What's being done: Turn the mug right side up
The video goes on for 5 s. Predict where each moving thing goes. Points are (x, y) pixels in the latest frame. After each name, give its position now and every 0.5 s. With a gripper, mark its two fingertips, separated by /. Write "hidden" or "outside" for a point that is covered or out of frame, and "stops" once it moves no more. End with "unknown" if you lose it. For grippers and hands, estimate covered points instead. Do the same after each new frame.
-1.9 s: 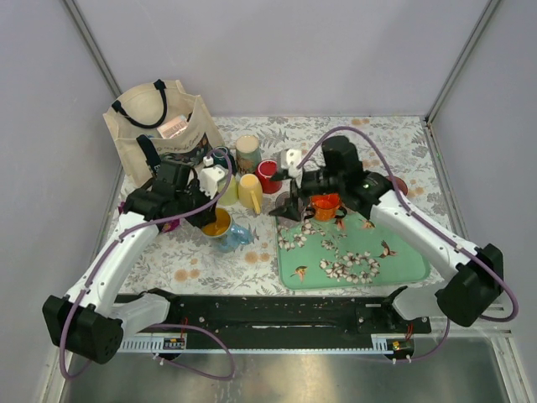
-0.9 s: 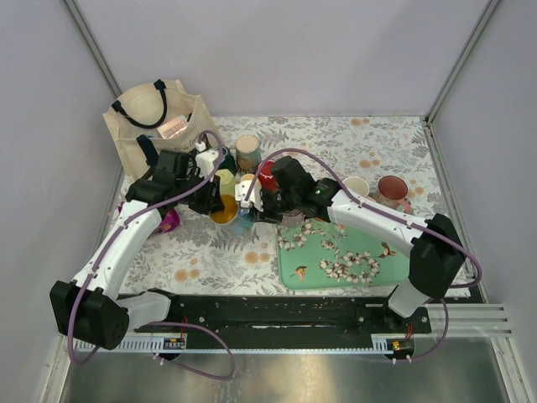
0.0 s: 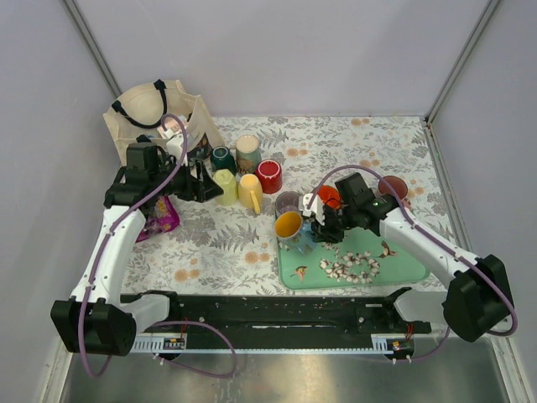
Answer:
blue mug with yellow interior: (295, 233) (310, 241) (325, 250) (332, 253) (332, 253) (333, 253) (333, 253) (340, 251) (348, 249) (356, 246) (365, 244)
robot's left gripper: (206, 187)/(223, 190) (192, 161)/(217, 161) (134, 85)/(164, 84) (46, 8)/(86, 11) (31, 2)/(77, 11) (184, 74)/(216, 106) (208, 192)/(232, 200) (197, 200)/(222, 211) (201, 212)/(223, 225) (203, 208)/(225, 217) (204, 200)/(225, 205)
robot's right gripper: (313, 240)/(313, 234) (330, 252)/(330, 247) (349, 263)/(349, 254) (355, 262)/(356, 244) (352, 254)/(354, 235) (353, 256)/(359, 229) (334, 264)/(333, 236) (330, 271)/(331, 251) (336, 265)/(336, 256) (368, 257)/(368, 254) (397, 246)/(397, 244)

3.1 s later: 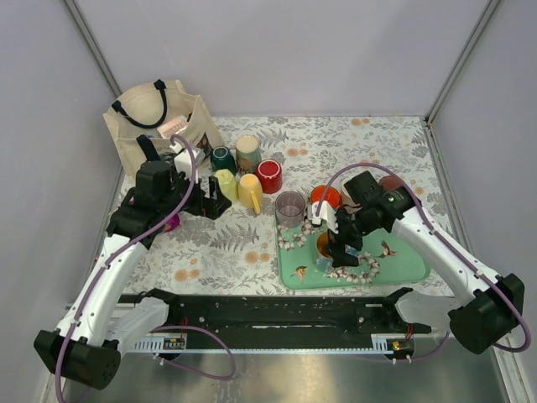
blue mug with yellow interior: (333, 253) (341, 250) (349, 248) (357, 246) (366, 244) (374, 242) (382, 239) (390, 237) (398, 235) (406, 233) (406, 233)
lime green mug: (225, 187) (224, 188) (224, 189) (223, 190) (223, 191) (222, 191) (222, 192) (221, 193) (220, 194) (220, 195) (213, 215)
robot's left gripper: (206, 193)/(230, 202) (197, 203)/(222, 214) (201, 212)/(223, 224) (203, 207)/(225, 216) (204, 200)/(224, 205) (202, 199)/(223, 205) (191, 189)/(215, 192) (190, 167)/(215, 168) (209, 157)/(232, 159) (211, 179)/(228, 179) (193, 198)/(217, 200)
robot's right gripper: (333, 265)/(331, 238) (329, 271)/(330, 251) (338, 265)/(338, 258) (372, 257)/(373, 255) (398, 243)/(398, 241) (400, 242)/(406, 214) (376, 215)/(397, 194) (356, 207)/(374, 192) (345, 192)/(361, 187) (342, 194)/(356, 188) (341, 196)/(355, 191)

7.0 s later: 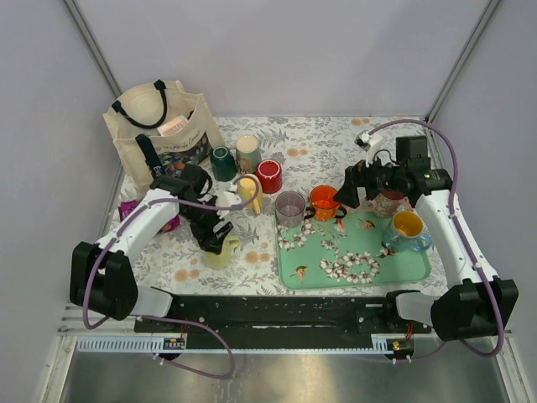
lime green mug: (220, 252) (226, 259) (226, 258) (225, 258) (225, 258) (225, 253) (221, 210) (216, 183) (217, 180) (214, 217) (218, 221)
robot's left gripper: (213, 234)/(220, 252) (222, 233)/(224, 259) (212, 207)/(225, 232) (183, 193)/(207, 206) (175, 195)/(200, 205) (175, 191)/(199, 203) (175, 180)/(188, 212) (199, 180)/(206, 203) (209, 172)/(209, 173) (205, 205)/(206, 206) (215, 217)/(216, 218)
robot's right gripper: (334, 198)/(351, 184) (329, 206)/(342, 186) (288, 230)/(289, 204) (255, 259)/(249, 239) (246, 259)/(244, 247) (246, 256)/(246, 253) (242, 226)/(242, 224) (229, 204)/(229, 204) (230, 201)/(229, 202) (247, 170)/(251, 159) (260, 218)/(255, 191)

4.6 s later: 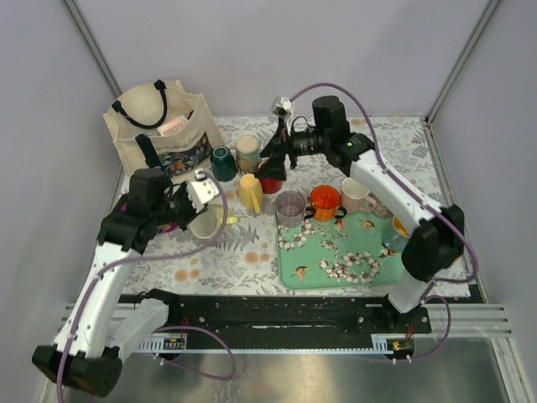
lime green mug: (210, 222) (220, 221) (231, 223) (242, 232) (278, 238) (308, 243) (307, 249) (306, 254) (304, 251) (303, 246) (301, 241)
robot's left gripper: (206, 206)/(207, 208) (216, 217)/(217, 218) (218, 213)/(219, 213) (211, 202)/(230, 209) (208, 194)/(227, 195) (205, 193)/(223, 193) (205, 193)/(223, 192) (207, 192)/(224, 190) (208, 199)/(224, 197) (206, 205)/(223, 204) (208, 210)/(225, 213)
robot's right gripper: (254, 176)/(259, 156) (258, 221)/(252, 195) (243, 220)/(240, 206) (249, 224)/(248, 220) (300, 235)/(299, 230) (327, 245)/(327, 240) (340, 244)/(341, 237) (351, 259)/(354, 244) (334, 253)/(333, 231) (314, 263)/(308, 247) (306, 257)/(303, 249)

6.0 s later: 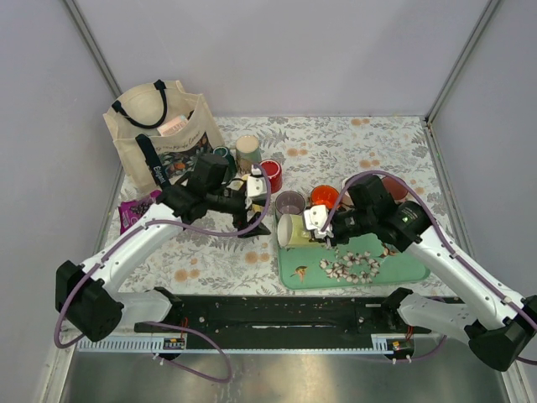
lime green mug: (299, 232) (296, 229) (292, 233) (289, 238) (293, 243) (295, 245) (295, 245) (295, 244) (303, 243) (314, 243) (337, 243)
robot's left gripper: (269, 206)/(271, 231) (283, 210)/(285, 225) (282, 224)/(282, 224) (281, 222)/(281, 222) (285, 228)/(285, 228) (292, 228)/(292, 230) (269, 186)/(279, 204) (200, 183)/(217, 197) (176, 195)/(196, 201) (174, 200)/(195, 205) (184, 195)/(202, 199)
robot's right gripper: (309, 238)/(308, 234) (303, 233)/(302, 229) (310, 247)/(310, 227) (337, 228)/(346, 206) (367, 221)/(386, 201) (364, 230)/(383, 206) (344, 242)/(351, 216) (313, 250)/(309, 230) (303, 255)/(298, 242) (302, 252)/(302, 252) (347, 253)/(347, 253)

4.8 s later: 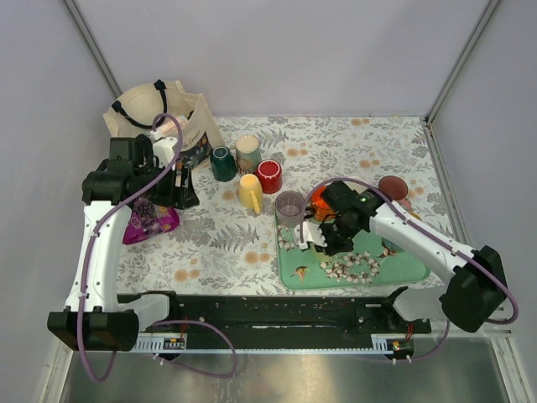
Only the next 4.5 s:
lime green mug: (321, 243) (348, 242) (354, 236) (360, 231) (367, 225) (371, 221) stops
yellow mug: (250, 192) (250, 192) (250, 192) (250, 192) (250, 192) (250, 192) (249, 195) (239, 211) (235, 220) (232, 226)
robot's left gripper: (179, 197)/(198, 201) (187, 192)/(205, 195) (186, 192)/(204, 196) (186, 192)/(204, 196) (206, 184)/(223, 194) (237, 166)/(253, 170) (244, 172)/(258, 174) (236, 193)/(248, 195) (215, 198)/(231, 204) (231, 205)/(235, 217)
robot's right gripper: (329, 253)/(329, 253) (356, 247)/(356, 247) (365, 232)/(365, 232) (377, 237)/(370, 223) (348, 208)/(354, 178) (336, 193)/(352, 174) (326, 183)/(342, 169) (314, 179)/(329, 169) (290, 189)/(304, 175) (292, 195)/(305, 181)

